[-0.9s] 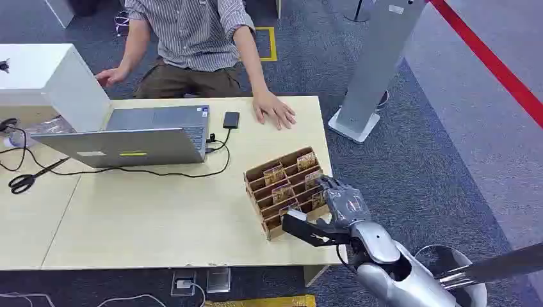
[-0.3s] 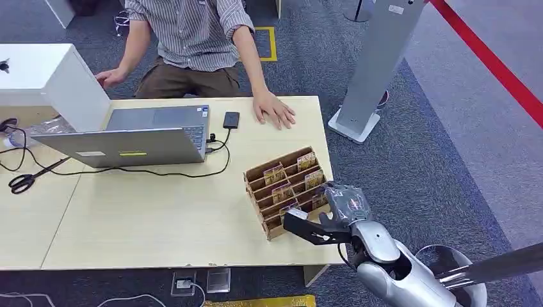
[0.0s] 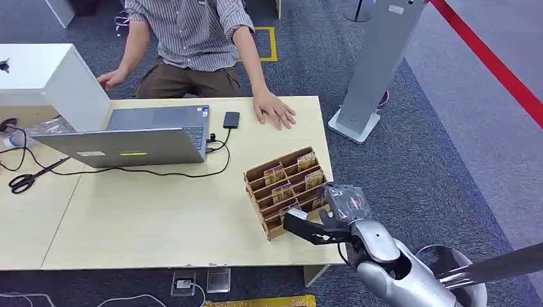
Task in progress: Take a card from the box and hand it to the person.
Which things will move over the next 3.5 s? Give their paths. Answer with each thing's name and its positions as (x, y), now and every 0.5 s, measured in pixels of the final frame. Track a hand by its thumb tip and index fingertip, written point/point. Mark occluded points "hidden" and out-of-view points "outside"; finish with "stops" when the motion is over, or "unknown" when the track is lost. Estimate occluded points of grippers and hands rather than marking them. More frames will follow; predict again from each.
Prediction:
yellow printed card: (320, 200) hidden hidden hidden (312, 115) (322, 94) (319, 98) (163, 69)
robot hand: (322, 210)/(320, 194) (323, 209)/(321, 200) (324, 209)/(322, 201) (327, 161)/(325, 153) (327, 114)/(322, 108) (337, 99)/(333, 92) (333, 103)/(327, 98) (336, 108)/(334, 76)
human hand on the left: (106, 87)/(97, 82) (109, 89)/(99, 84) (116, 89)/(109, 94) (111, 75)/(103, 80) (139, 98)/(130, 100) (121, 87)/(112, 91) (115, 82)/(107, 85) (118, 83)/(109, 88)
human hand on the right: (263, 123)/(280, 129) (263, 123)/(280, 129) (263, 123)/(280, 129) (263, 123)/(280, 129) (263, 123)/(280, 129) (308, 92)/(312, 112) (319, 93)/(314, 103) (168, 63)/(164, 71)

